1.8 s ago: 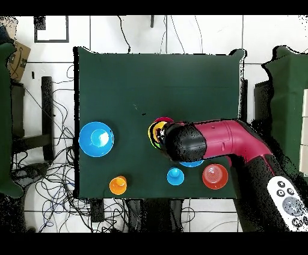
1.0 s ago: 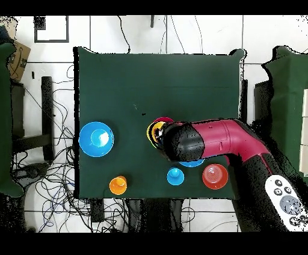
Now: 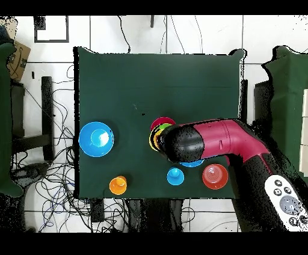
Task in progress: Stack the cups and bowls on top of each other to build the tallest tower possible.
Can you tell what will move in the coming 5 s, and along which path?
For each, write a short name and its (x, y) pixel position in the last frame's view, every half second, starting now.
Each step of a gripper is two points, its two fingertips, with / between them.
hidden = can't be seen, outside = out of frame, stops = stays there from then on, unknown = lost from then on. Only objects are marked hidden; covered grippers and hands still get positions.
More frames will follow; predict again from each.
yellow cup: (161, 139) (162, 140) (161, 142) (158, 144) (158, 145) (163, 142) (166, 139) (158, 138) (150, 137) stops
green bowl: (163, 137) (164, 137) (164, 138) (162, 142) (162, 147) (162, 146) (163, 145) (163, 144) hidden hidden (154, 180)
magenta bowl: (163, 129) (163, 129) (163, 129) (163, 131) (163, 132) (163, 131) (164, 130) (164, 130) (164, 130) (164, 133) (164, 148)
gripper: (172, 136)/(172, 136) (174, 137)/(174, 137) (171, 139)/(171, 139) (167, 142)/(167, 142) (167, 142)/(167, 142) (172, 139)/(172, 139) (176, 135)/(176, 135) (168, 134)/(168, 134) (158, 131)/(158, 131) (161, 133)/(161, 133) (161, 134)/(161, 134)

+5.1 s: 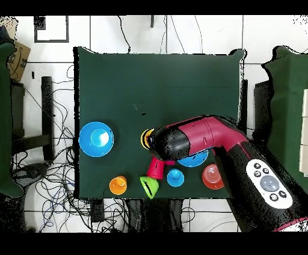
yellow cup: (151, 139) (151, 139) (151, 139) (151, 139) (151, 139) (151, 137) (150, 134) (149, 132) (151, 132) (154, 132) (149, 130)
gripper: (161, 134)/(161, 134) (161, 134)/(161, 134) (161, 134)/(161, 134) (161, 134)/(161, 134) (161, 134)/(161, 134) (160, 134)/(160, 134) (158, 127)/(158, 127) (157, 126)/(157, 126) (158, 127)/(158, 127) (161, 126)/(161, 126) (155, 124)/(155, 124)

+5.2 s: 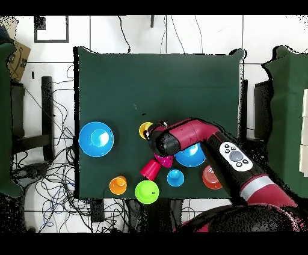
gripper: (150, 127)/(156, 124) (149, 127)/(156, 123) (149, 126)/(157, 121) (150, 125)/(158, 120) (153, 121)/(161, 116) (157, 121)/(166, 117) (157, 129)/(166, 125) (145, 132)/(155, 128) (133, 134)/(142, 130) (113, 133)/(121, 128) (110, 133)/(118, 128)

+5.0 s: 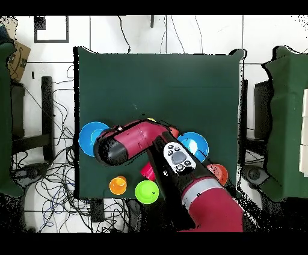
gripper: (108, 133)/(116, 128) (114, 132)/(122, 127) (119, 132)/(126, 127) (123, 134)/(130, 130) (126, 126)/(133, 122) (124, 121)/(132, 116) (122, 123)/(131, 119) (123, 125)/(131, 122) (117, 128)/(126, 125) (112, 132)/(122, 128) (105, 139)/(114, 134)

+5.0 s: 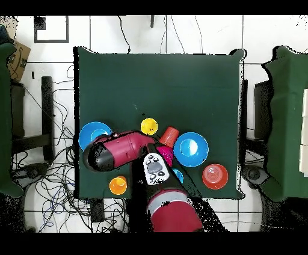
large blue bowl: (96, 139) (96, 139) (96, 139) (96, 139) (97, 139) (100, 139) (101, 140) (100, 138) (100, 138) (104, 137) (122, 131)
gripper: (105, 139)/(114, 134) (103, 140)/(111, 136) (109, 140)/(117, 136) (112, 140)/(120, 136) (111, 141)/(119, 137) (112, 141)/(120, 137) (113, 141)/(120, 138) (115, 139)/(118, 138) (115, 138)/(117, 137) (120, 131)/(120, 131) (142, 125)/(142, 125)

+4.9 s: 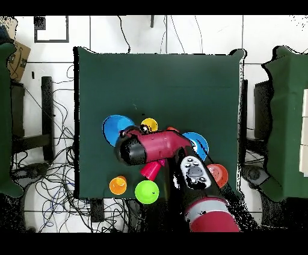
yellow cup: (149, 127) (158, 126) (165, 117) (163, 114) (163, 114) (164, 115) (164, 115) (165, 115) (166, 115) (168, 116) (169, 117)
large blue bowl: (118, 131) (136, 132) (133, 132) (126, 132) (128, 135) (129, 139) (131, 138) (136, 134) (141, 129) stops
gripper: (130, 127)/(130, 127) (150, 124)/(150, 124) (151, 126)/(151, 126) (143, 123)/(143, 123) (143, 127)/(143, 127) (144, 129)/(144, 129) (144, 129)/(144, 129) (148, 125)/(148, 125) (154, 123)/(154, 123) (151, 126)/(160, 122) (151, 126)/(159, 122)

